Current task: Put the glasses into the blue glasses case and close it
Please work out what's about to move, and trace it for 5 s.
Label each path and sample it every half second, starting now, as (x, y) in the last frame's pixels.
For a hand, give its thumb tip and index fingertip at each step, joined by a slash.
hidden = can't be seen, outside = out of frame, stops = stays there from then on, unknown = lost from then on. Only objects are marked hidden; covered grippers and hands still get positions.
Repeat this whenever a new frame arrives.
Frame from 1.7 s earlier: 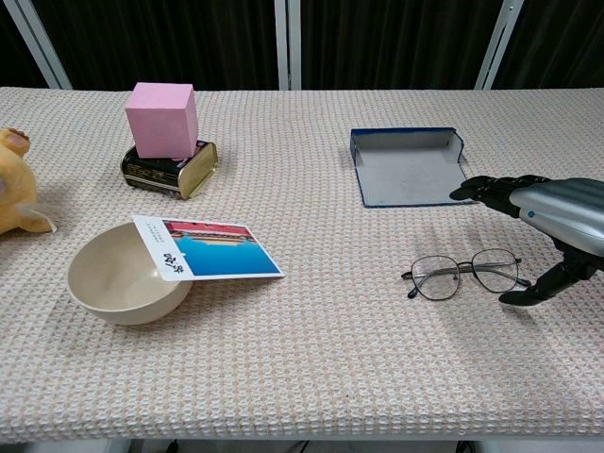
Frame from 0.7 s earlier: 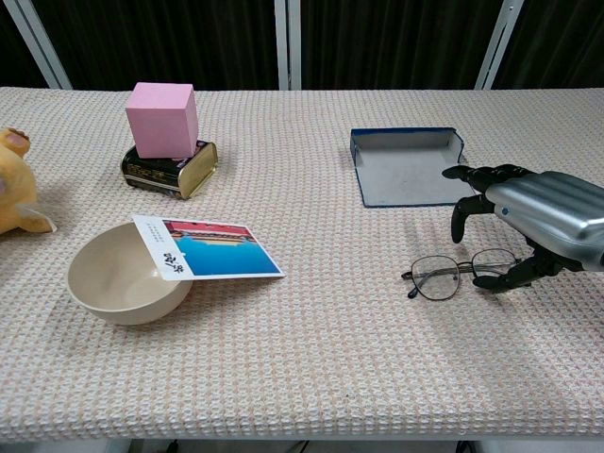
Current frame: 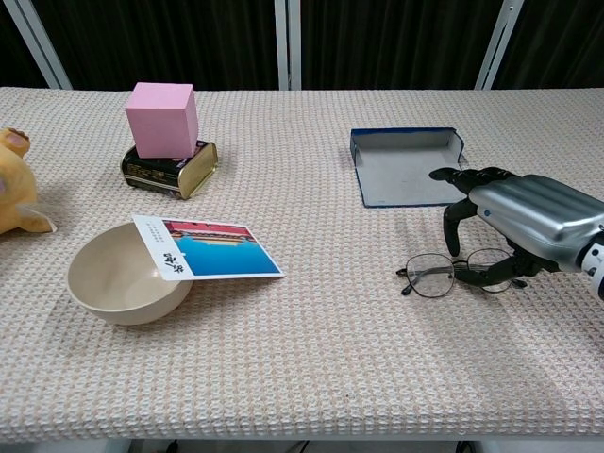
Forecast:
black wire-frame glasses: (460, 273) (459, 270) (449, 225) (439, 154) (410, 148) (404, 153) (403, 157) (403, 157) (402, 155) (399, 149) (399, 149)
five-fingered robot hand: (456, 274)/(455, 254) (455, 267)/(458, 257) (449, 224)/(454, 217) (431, 151)/(437, 144) (402, 142)/(407, 136) (405, 147)/(399, 124) (414, 156)/(399, 120) (422, 174)/(407, 143) (413, 181)/(402, 152) (408, 178)/(389, 127) (442, 216)/(417, 165)

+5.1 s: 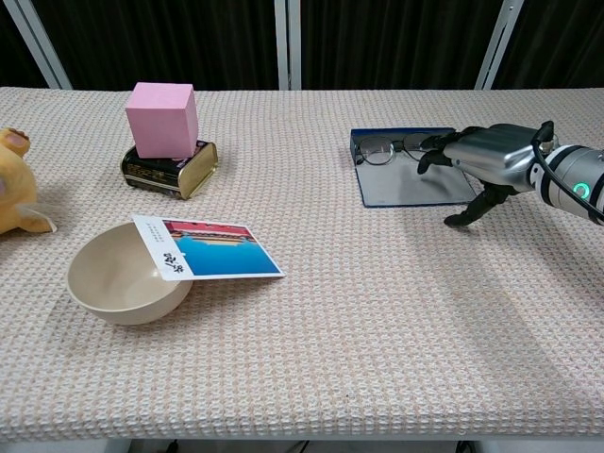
black wire-frame glasses: (399, 149) (398, 148) (393, 148) (388, 148) (386, 145) (386, 146) (394, 153) (414, 164) hidden hidden hidden
blue glasses case: (412, 167) (411, 166) (404, 166) (399, 163) (396, 156) (397, 153) (404, 159) (440, 176) (461, 177) (454, 161) (450, 153)
five-fingered robot hand: (446, 222)/(421, 172) (434, 209)/(414, 180) (427, 206)/(412, 182) (421, 201)/(411, 182) (420, 183)/(413, 170) (417, 172)/(401, 158) (418, 183)/(423, 175) (465, 190)/(470, 178) (482, 180)/(486, 167) (459, 160)/(463, 145) (456, 151)/(455, 129)

